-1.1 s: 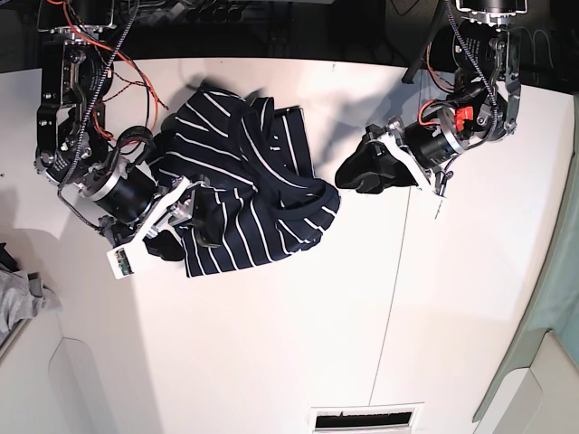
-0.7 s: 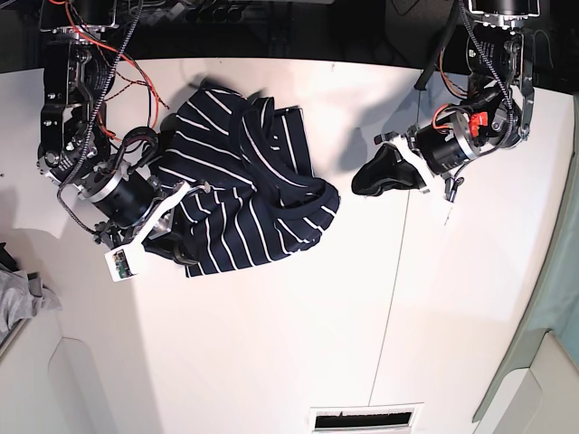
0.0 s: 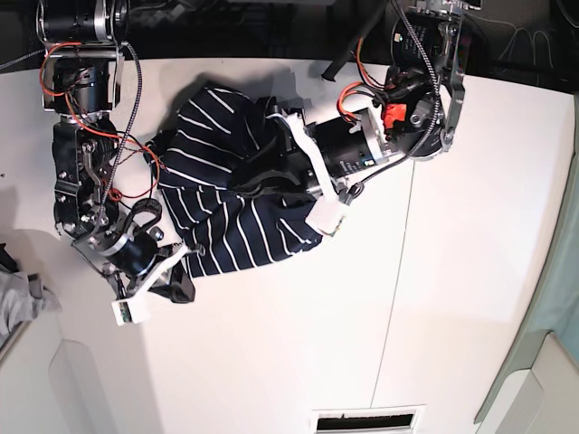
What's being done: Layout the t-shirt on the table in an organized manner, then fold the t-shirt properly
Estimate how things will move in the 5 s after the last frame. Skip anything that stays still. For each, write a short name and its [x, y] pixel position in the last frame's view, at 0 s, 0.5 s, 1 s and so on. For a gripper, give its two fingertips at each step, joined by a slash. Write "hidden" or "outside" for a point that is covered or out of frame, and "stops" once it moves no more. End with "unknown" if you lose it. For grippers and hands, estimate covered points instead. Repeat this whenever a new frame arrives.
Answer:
navy white-striped t-shirt: [242, 184] [243, 178] [256, 179] [258, 184] [259, 189] [261, 196] [263, 204] [263, 210] [256, 207] stops
robot's left gripper: [228, 184]/[226, 182] [261, 140]/[259, 138] [297, 176]/[294, 175] [298, 215]/[296, 214] [304, 226]/[302, 225] [267, 153]/[264, 150] [253, 136]/[250, 133] [283, 193]/[281, 191] [295, 205]/[293, 204] [311, 201]/[309, 199] [356, 60]/[354, 58]
robot's right gripper: [190, 301]/[189, 301] [200, 264]/[200, 264] [204, 241]/[204, 241] [207, 228]/[206, 228] [179, 258]/[178, 258] [193, 294]/[192, 294] [236, 253]/[236, 253] [223, 238]/[223, 238] [227, 203]/[227, 203] [177, 233]/[177, 233] [171, 128]/[171, 128]

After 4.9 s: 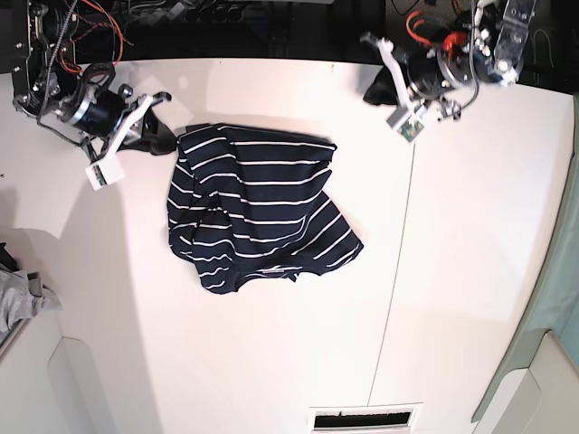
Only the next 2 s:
robot's left gripper: [356, 103]/[353, 101] outside outside outside unknown
robot's right gripper: [172, 159]/[172, 159] outside outside outside unknown

